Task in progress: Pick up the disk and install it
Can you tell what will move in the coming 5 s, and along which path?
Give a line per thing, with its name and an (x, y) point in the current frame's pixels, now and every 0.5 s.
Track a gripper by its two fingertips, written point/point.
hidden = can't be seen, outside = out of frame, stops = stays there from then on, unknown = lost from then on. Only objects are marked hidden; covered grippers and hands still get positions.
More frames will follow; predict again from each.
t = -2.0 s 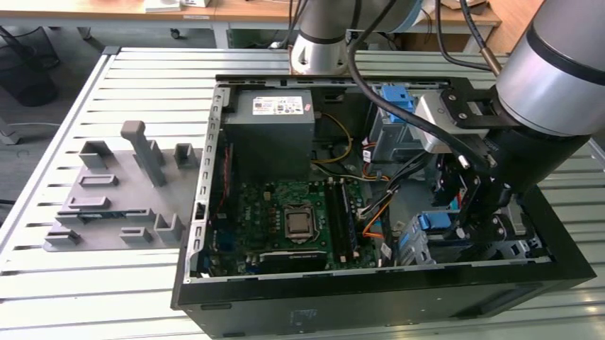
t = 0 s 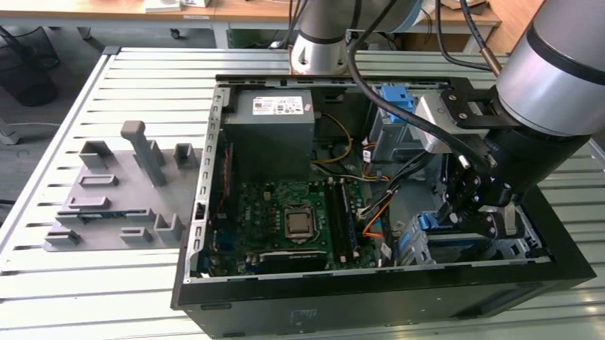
gripper: (446, 220)/(447, 221) (446, 220)/(447, 221) (448, 220)/(448, 221) (463, 219)/(463, 220) (475, 219)/(475, 219) (477, 217)/(478, 218) (482, 213)/(482, 214) (483, 210)/(484, 210) (485, 203)/(485, 203) (487, 199)/(487, 199) (491, 194)/(491, 194)

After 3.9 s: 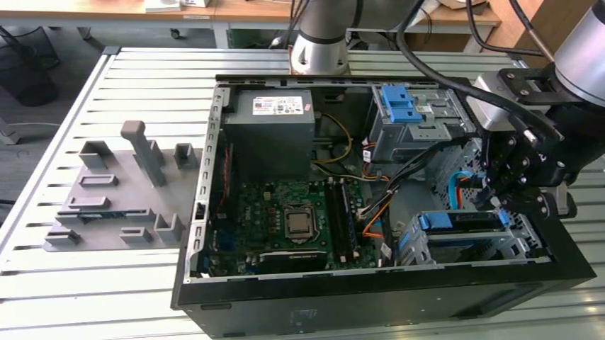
gripper: (485, 204)/(485, 205) (487, 199)/(487, 200) (490, 195)/(490, 195) (493, 188)/(493, 189) (493, 179)/(493, 180) (492, 176)/(492, 177) (492, 177)/(492, 177) (490, 173)/(493, 179) (488, 169)/(493, 179) stops

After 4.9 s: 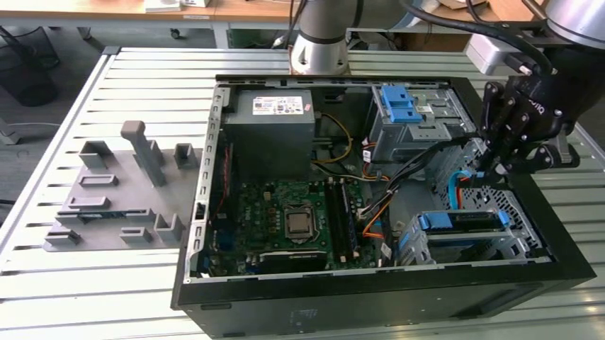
gripper: (486, 169)/(491, 179) (485, 171)/(490, 180) (484, 173)/(490, 183) (486, 176)/(488, 181) (483, 173)/(485, 177) (483, 176)/(485, 180) (486, 185)/(489, 189) (488, 194)/(491, 198) (487, 197)/(489, 202) (486, 198)/(488, 203) (485, 202)/(487, 207)

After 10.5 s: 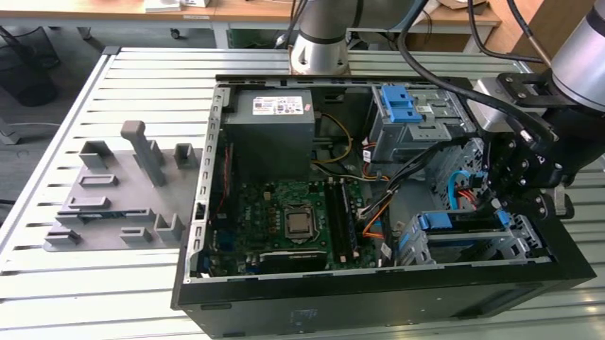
gripper: (487, 207)/(487, 208) (487, 207)/(487, 208) (485, 207)/(485, 208) (483, 208)/(483, 208) (482, 208)/(482, 208) (485, 204)/(485, 204) (481, 203)/(481, 204) (475, 202)/(475, 203) (477, 197)/(477, 197) (481, 190)/(481, 191) (482, 183)/(482, 184)

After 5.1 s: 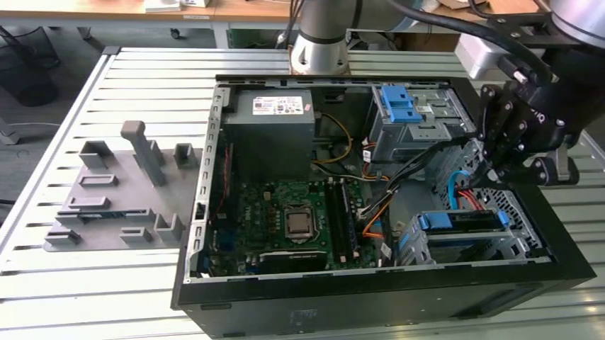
gripper: (482, 182)/(482, 183) (482, 178)/(482, 178) (481, 175)/(481, 176) (480, 175)/(480, 176) (476, 171)/(481, 180) (474, 171)/(479, 181) (473, 173)/(477, 182) (471, 175)/(476, 184) (469, 177)/(474, 186) (466, 173)/(468, 177) (463, 173)/(465, 178)

